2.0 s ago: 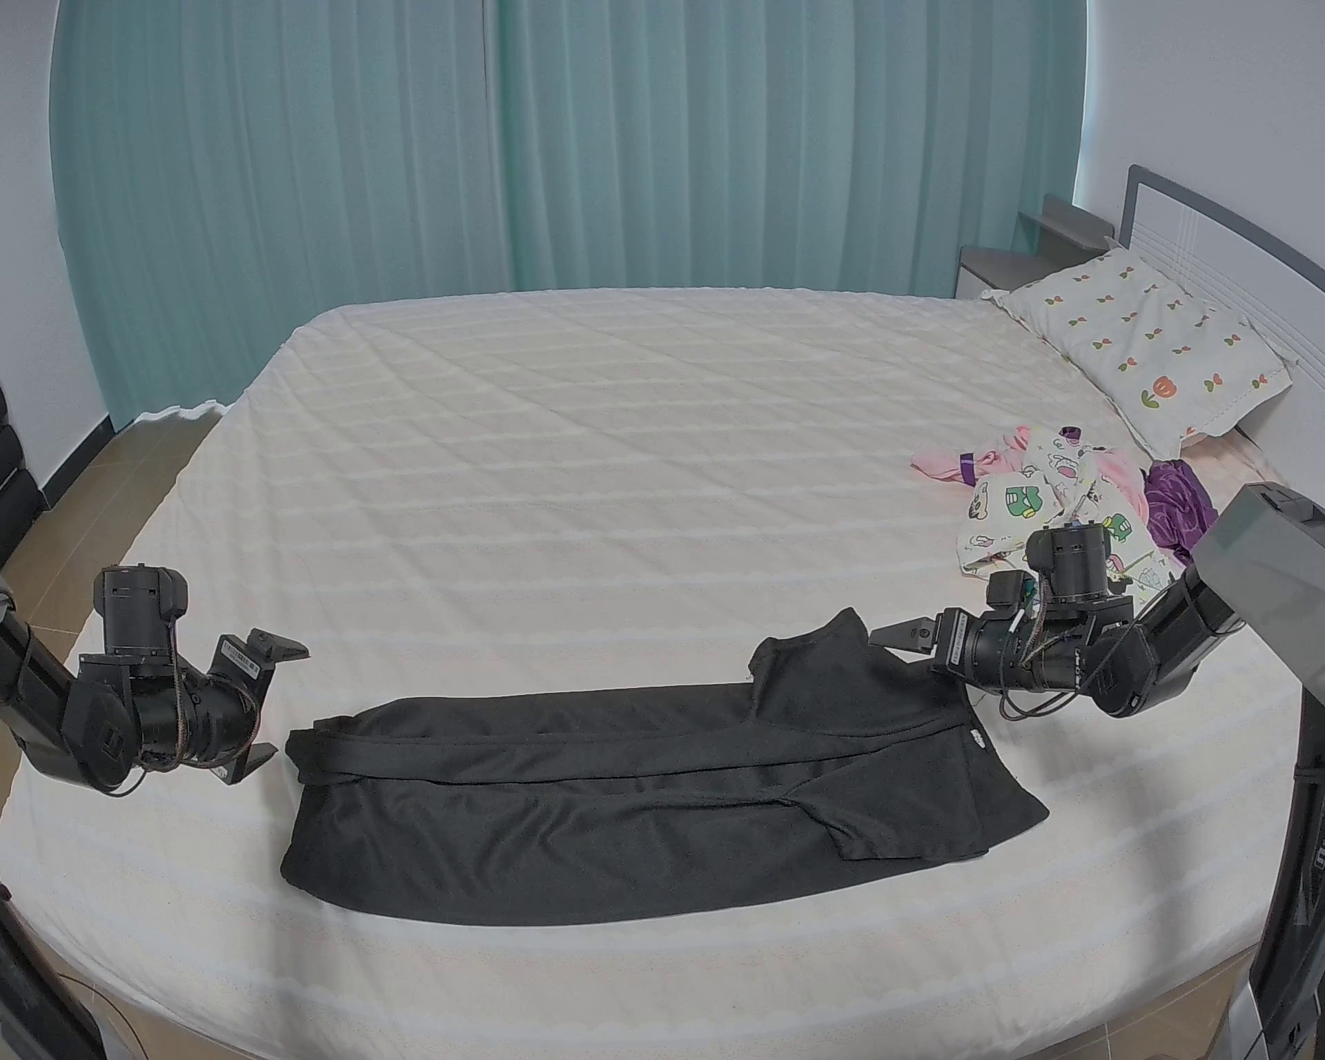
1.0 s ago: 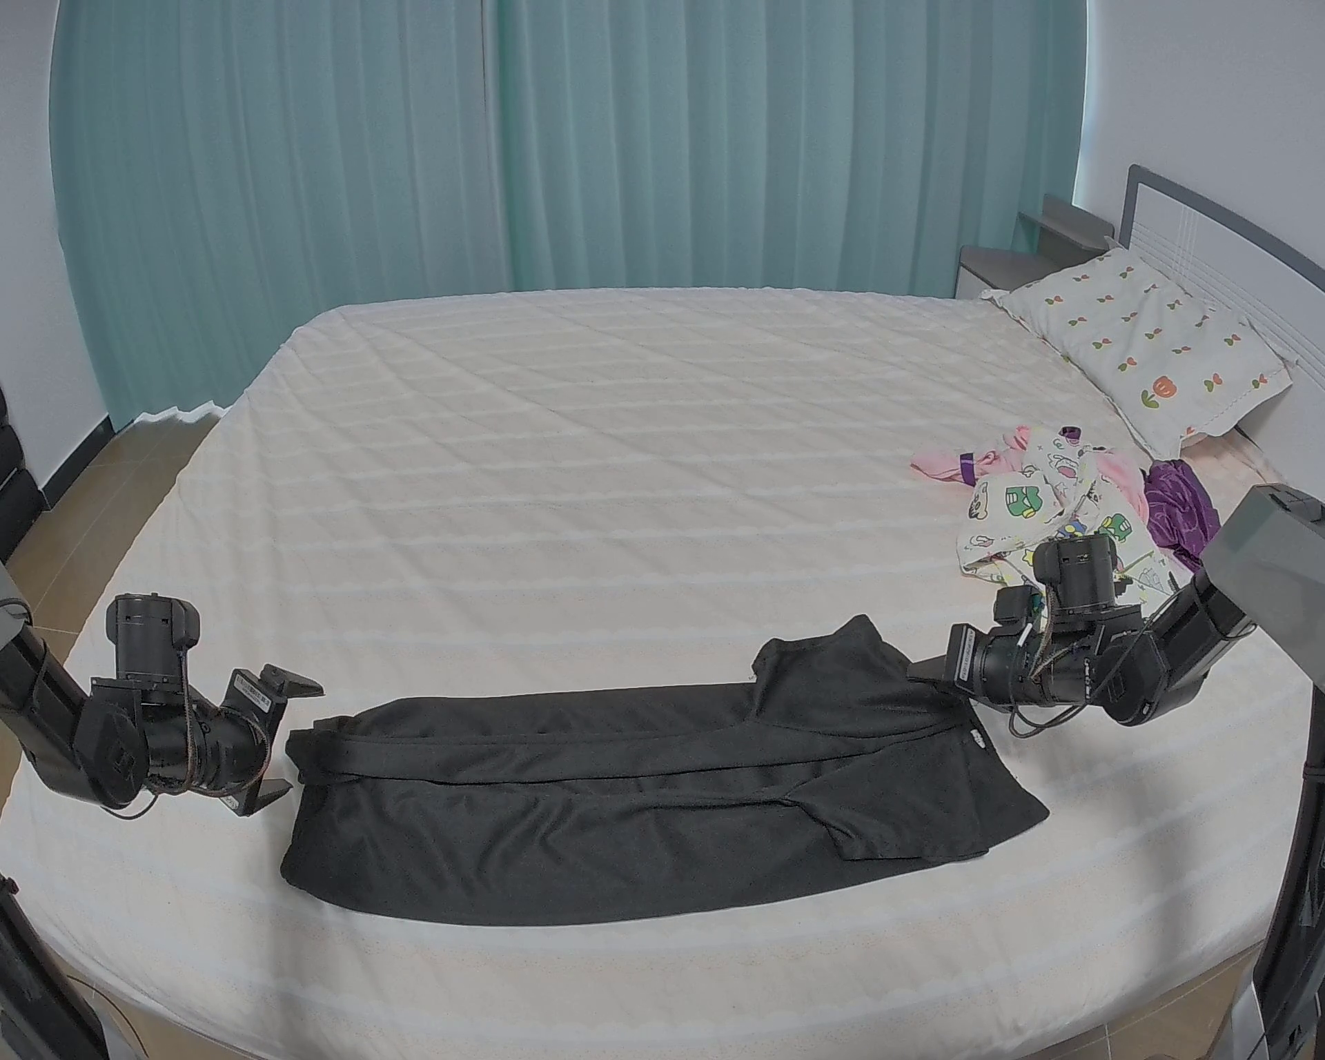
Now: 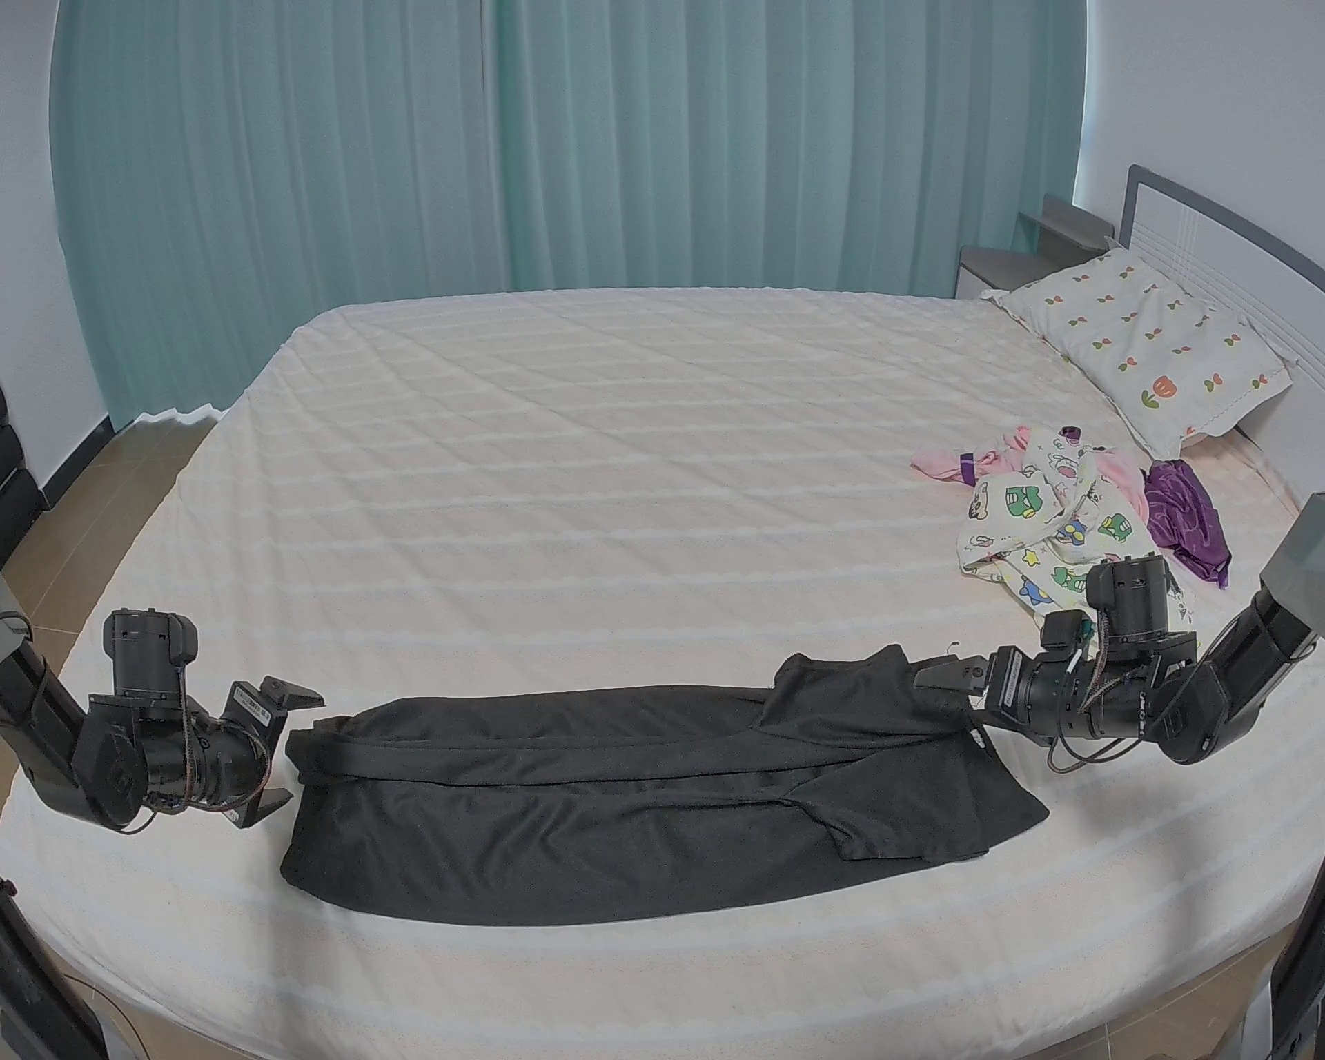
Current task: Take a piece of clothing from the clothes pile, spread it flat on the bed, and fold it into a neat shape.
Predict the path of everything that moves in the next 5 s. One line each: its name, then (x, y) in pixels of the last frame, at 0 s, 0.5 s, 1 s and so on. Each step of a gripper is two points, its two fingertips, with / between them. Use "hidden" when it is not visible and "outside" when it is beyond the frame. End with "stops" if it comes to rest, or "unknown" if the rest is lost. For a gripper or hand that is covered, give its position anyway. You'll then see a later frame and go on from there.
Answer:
black T-shirt: (665, 791) (663, 769) (662, 747) (660, 725) (660, 725) (660, 725) (660, 725) (660, 725) (665, 740) (670, 759) (675, 778)
robot's left gripper: (290, 791)/(321, 701) (290, 815)/(327, 721) (302, 873)/(343, 783) (324, 851)/(361, 761) (341, 830)/(371, 753) (353, 792)/(355, 787) (354, 792)/(355, 786) (352, 795)/(354, 790) (342, 808)/(344, 802) (329, 817)/(331, 812) (322, 868)/(324, 863)
robot's right gripper: (921, 673)/(976, 708) (974, 672)/(1015, 740) (975, 720)/(1013, 792) (964, 724)/(1003, 793) (951, 734)/(991, 802) (944, 723)/(984, 790) (927, 706)/(967, 771) (953, 740)/(956, 744) (972, 772)/(974, 776) (989, 806)/(992, 810) (1000, 823)/(1003, 826)

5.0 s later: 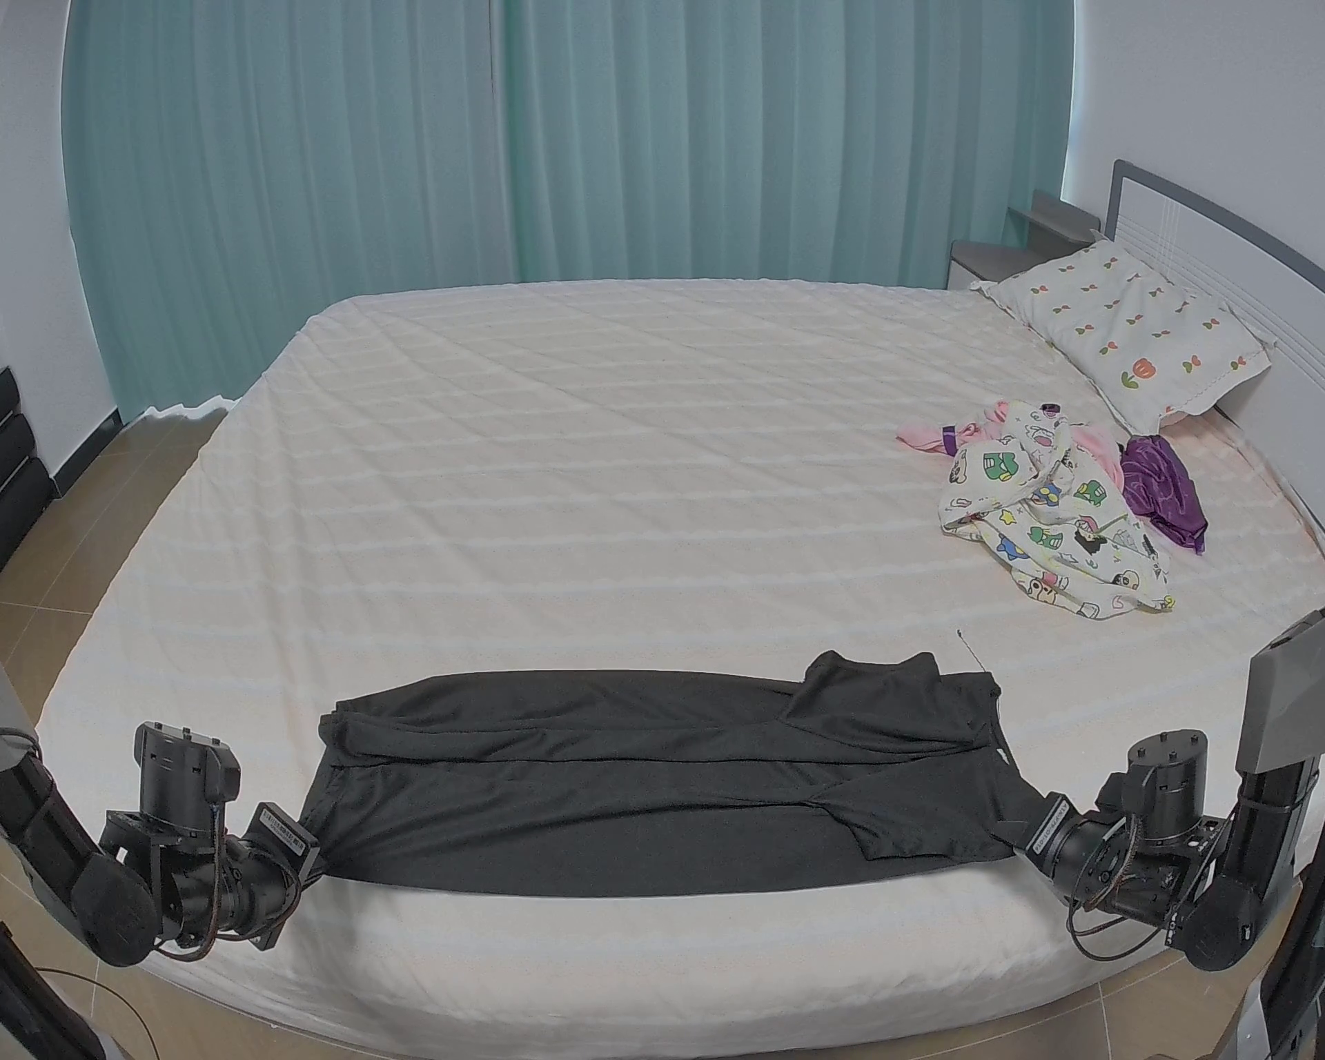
robot's left gripper: (322, 868)/(324, 863) (336, 901)/(343, 889) (275, 872)/(319, 790) (291, 756)/(344, 665) (336, 776)/(397, 694) (353, 766)/(391, 716) (361, 732)/(364, 728) (353, 708)/(356, 703) (353, 704)/(356, 699) (352, 692)/(355, 687) (352, 592)/(355, 587)
robot's right gripper: (1000, 823)/(1003, 826) (997, 836)/(1013, 850) (1017, 773)/(1066, 826) (1054, 695)/(1099, 752) (1034, 697)/(1080, 756) (1019, 709)/(1066, 766) (982, 696)/(1023, 764) (944, 715)/(990, 780) (936, 719)/(972, 764) (959, 714)/(962, 718) (978, 632)/(980, 636)

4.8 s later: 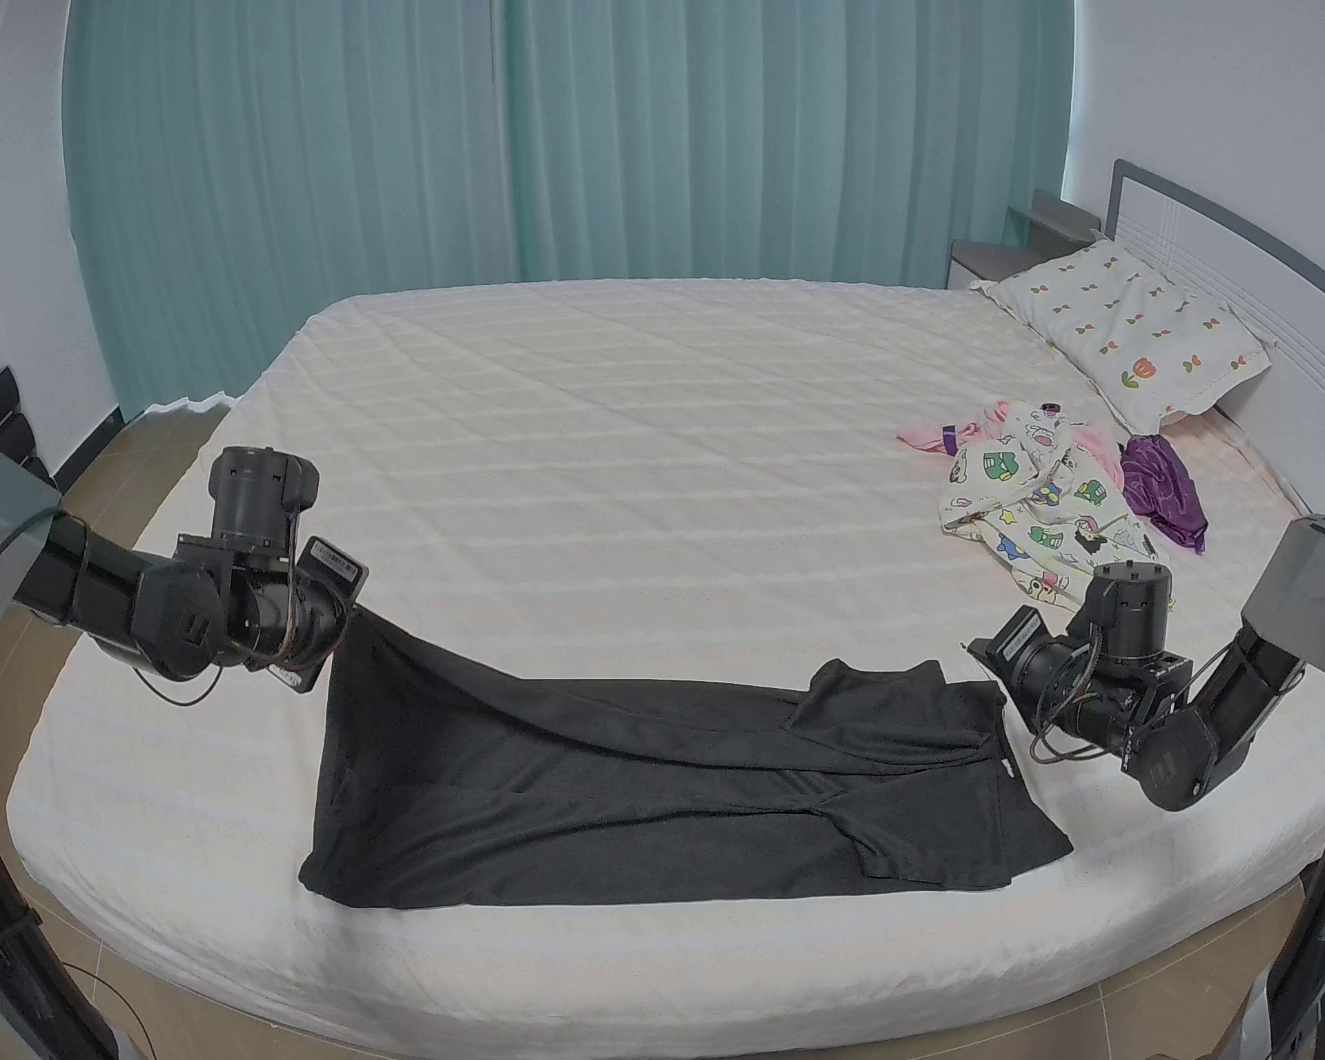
robot's left gripper: (351, 616)/(354, 611) (351, 610)/(353, 605) (343, 632)/(345, 627) (339, 641)/(342, 636) (339, 641)/(342, 636) (340, 629)/(343, 623) (340, 535)/(342, 530) (340, 668)/(343, 663) (343, 725)/(345, 721) (310, 781)/(363, 701) (304, 702)/(365, 628)
robot's right gripper: (975, 641)/(977, 645) (970, 655)/(985, 680) (945, 671)/(995, 743) (921, 687)/(974, 757) (943, 717)/(948, 722) (959, 672)/(962, 677) (974, 557)/(977, 563) (976, 676)/(979, 680) (969, 720)/(973, 724) (957, 700)/(1006, 757) (984, 691)/(1032, 754)

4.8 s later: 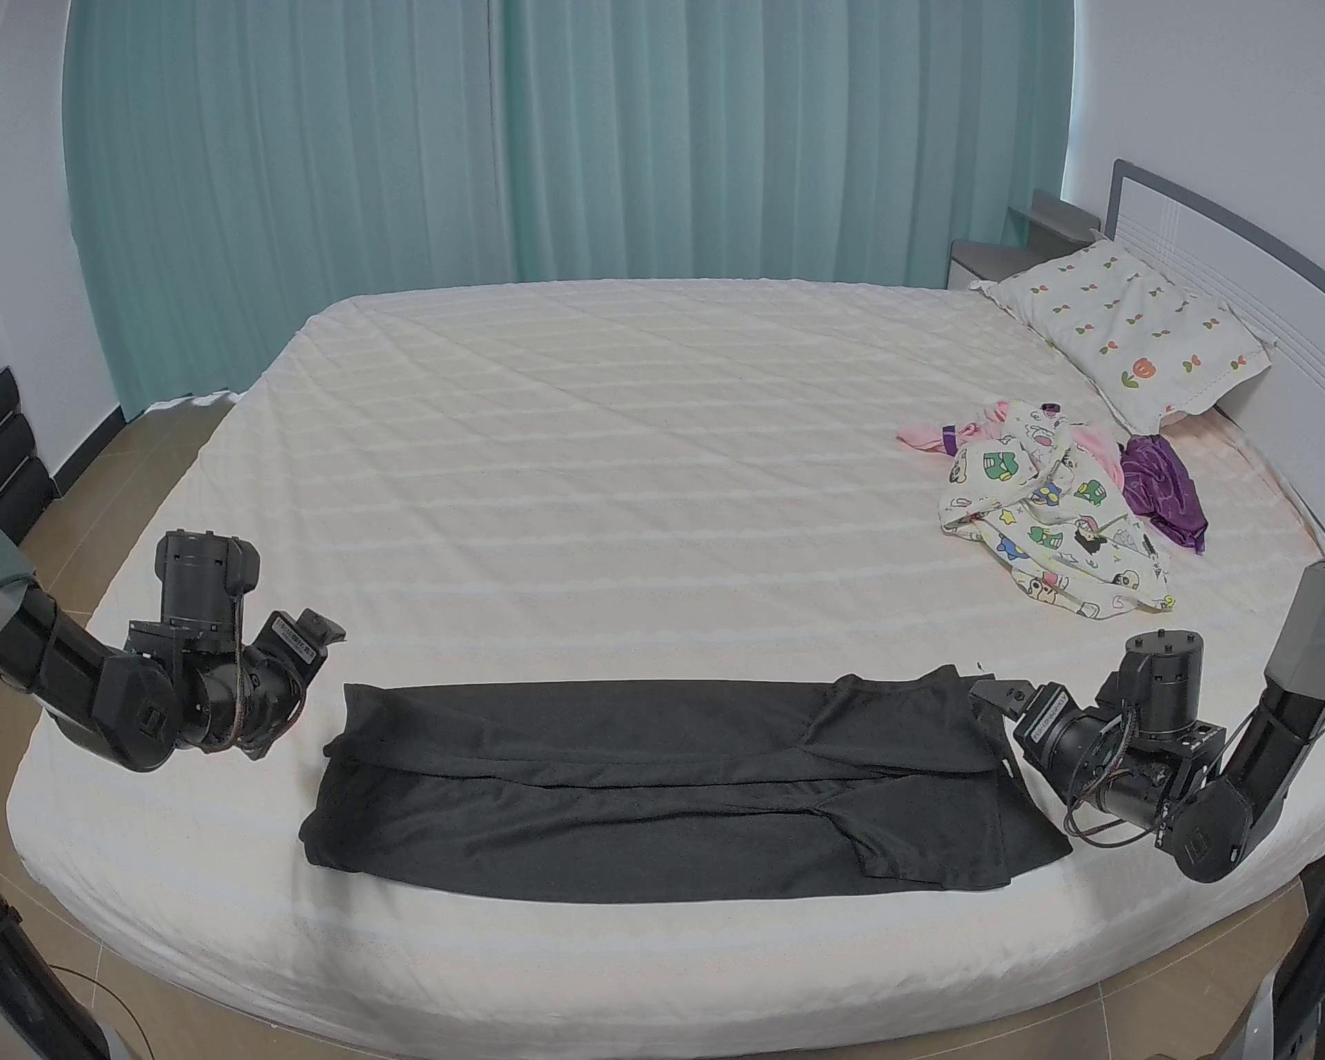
robot's left gripper: (286, 720)/(341, 638) (329, 697)/(396, 637) (366, 687)/(381, 674) (344, 676)/(348, 673) (321, 688)/(366, 635) (300, 698)/(347, 616) (300, 731)/(345, 646) (307, 739)/(352, 654) (301, 728)/(372, 676) (320, 723)/(397, 692) (336, 747)/(414, 720)
robot's right gripper: (980, 683)/(1029, 747) (981, 715)/(1029, 776) (980, 720)/(1028, 781) (980, 720)/(1029, 781) (979, 690)/(1023, 753) (937, 663)/(986, 719) (943, 688)/(945, 691) (930, 681)/(971, 712) (974, 711)/(1021, 760) (999, 745)/(1039, 794) (985, 779)/(1029, 824)

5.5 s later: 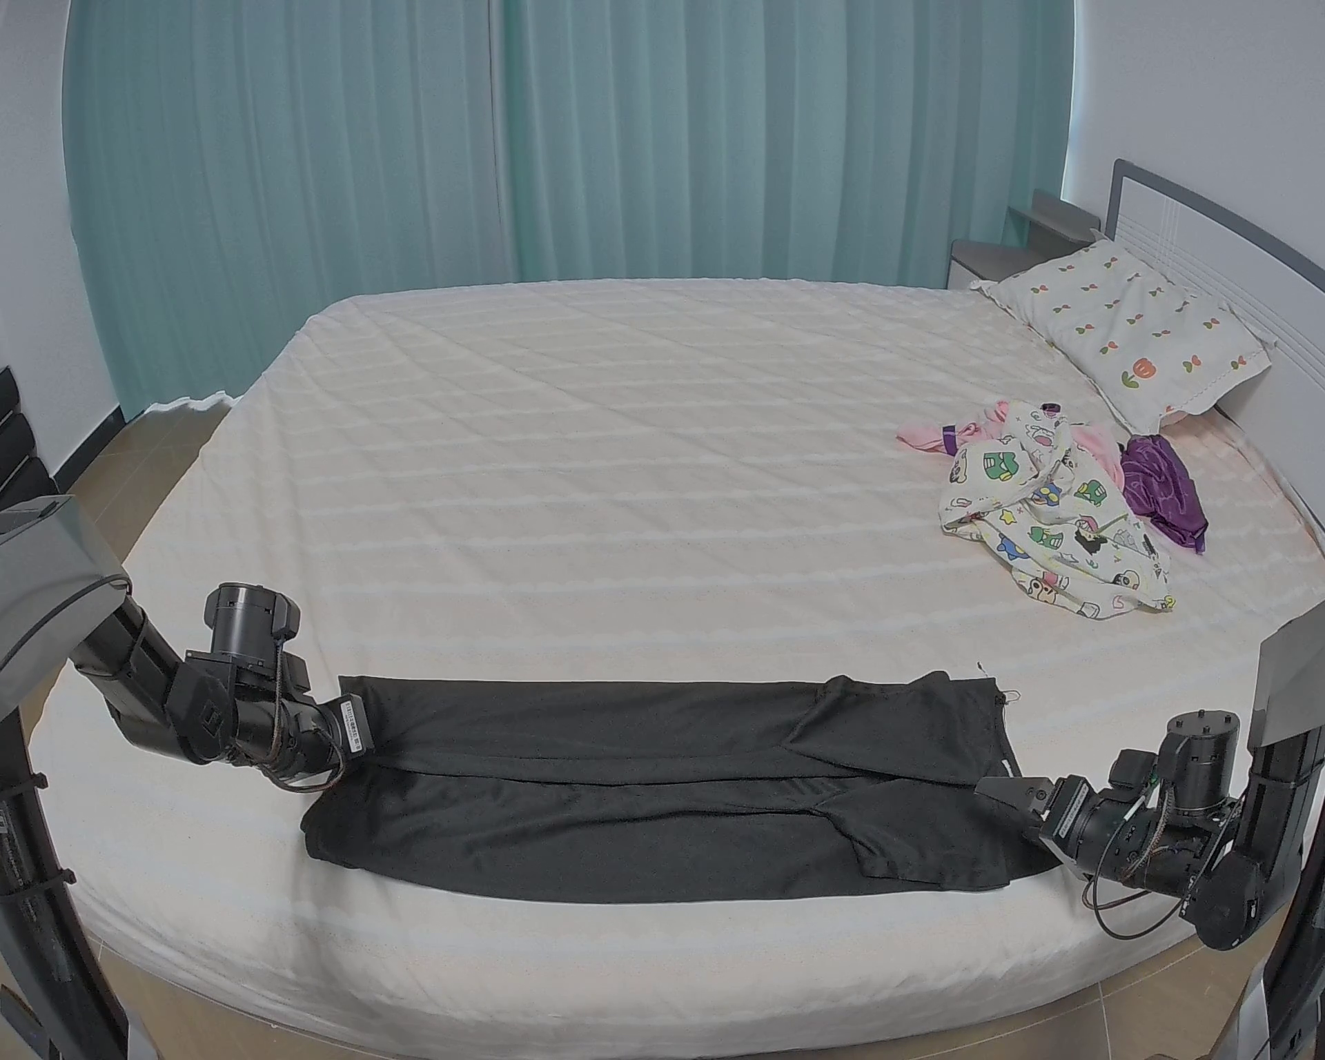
black T-shirt: (675, 787) (658, 789) (627, 791) (630, 795) (632, 800) (589, 805) (544, 814) (534, 818) (538, 814) (544, 788) (569, 771)
robot's left gripper: (368, 751)/(374, 749) (322, 728)/(328, 725) (280, 708)/(286, 705) (353, 709)/(361, 704) (468, 716)/(477, 711) (574, 710)/(583, 704) (618, 702)/(627, 696) (622, 742)/(707, 677) (543, 743)/(630, 651) (433, 791)/(507, 693) (414, 781)/(479, 677)
robot's right gripper: (984, 780)/(1028, 826) (982, 783)/(1027, 828) (982, 780)/(1026, 826) (990, 764)/(1032, 812) (996, 752)/(1037, 799) (996, 752)/(1036, 800) (994, 754)/(1035, 802) (993, 756)/(1034, 803) stops

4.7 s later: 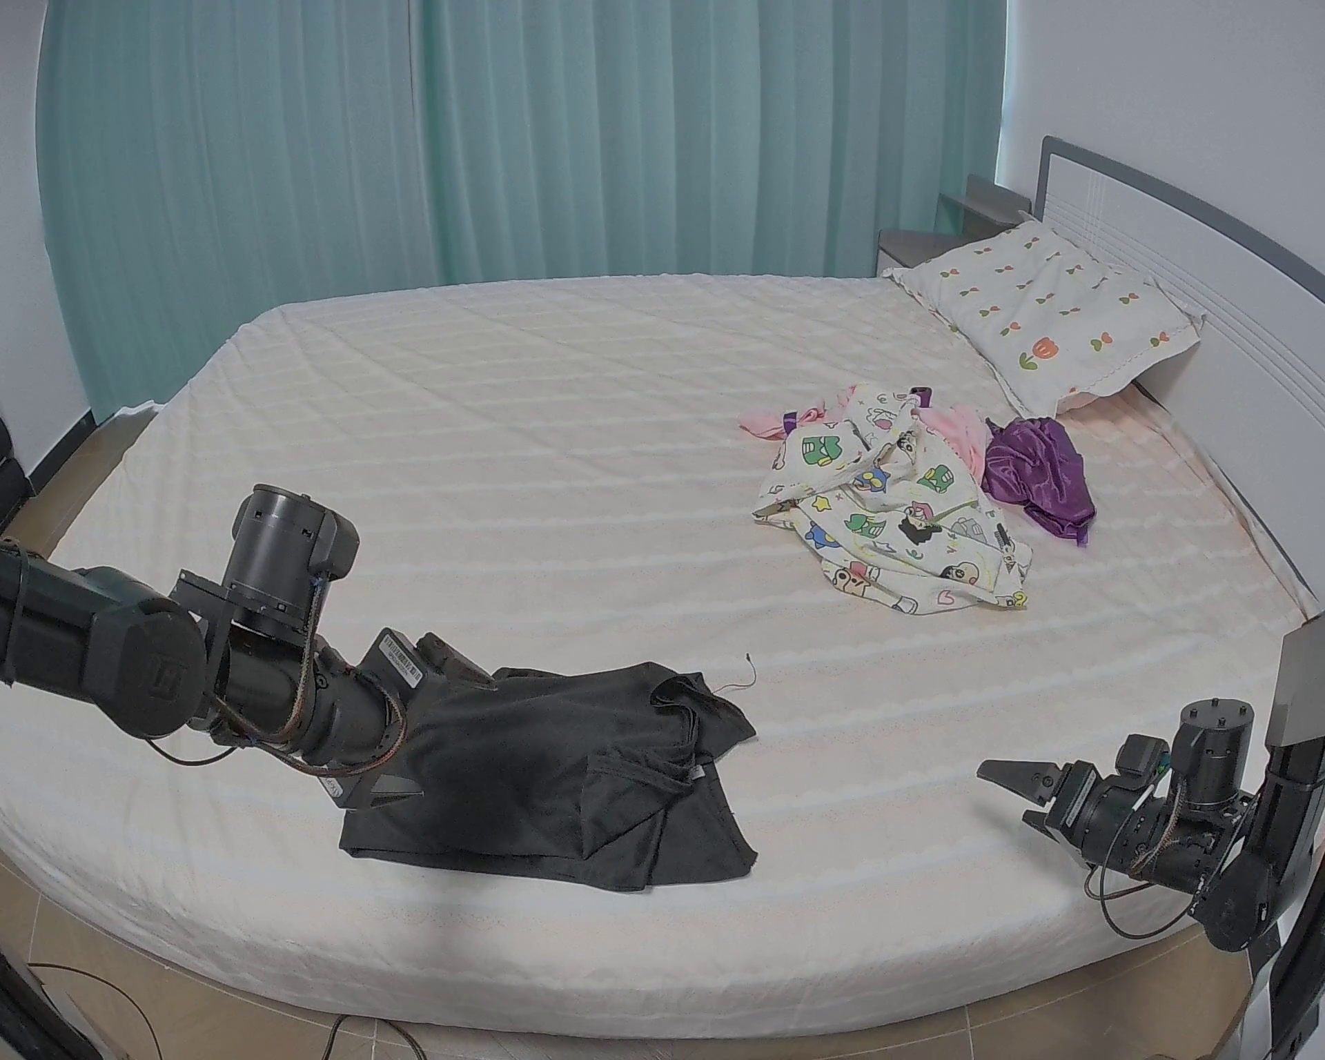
black T-shirt: (547, 772) (585, 771) (675, 770) (767, 773) (803, 779) (803, 780) (803, 780) (803, 780) (804, 780) (807, 776) (814, 774)
robot's left gripper: (420, 787)/(492, 687) (404, 774)/(465, 669) (399, 774)/(457, 669) (402, 784)/(460, 680) (402, 792)/(461, 690) (403, 794)/(463, 692) (404, 796)/(464, 695) (413, 807)/(475, 706) (434, 829)/(503, 731) (440, 837)/(510, 741) (443, 844)/(513, 749)
robot's right gripper: (987, 762)/(1029, 809) (974, 764)/(1019, 807) (905, 746)/(964, 780) (837, 770)/(925, 792) (871, 761)/(968, 771) (939, 797)/(1031, 807) (996, 822)/(1080, 834) (985, 729)/(1061, 758) (910, 680)/(988, 707) (943, 663)/(1017, 693) (947, 626)/(998, 686)

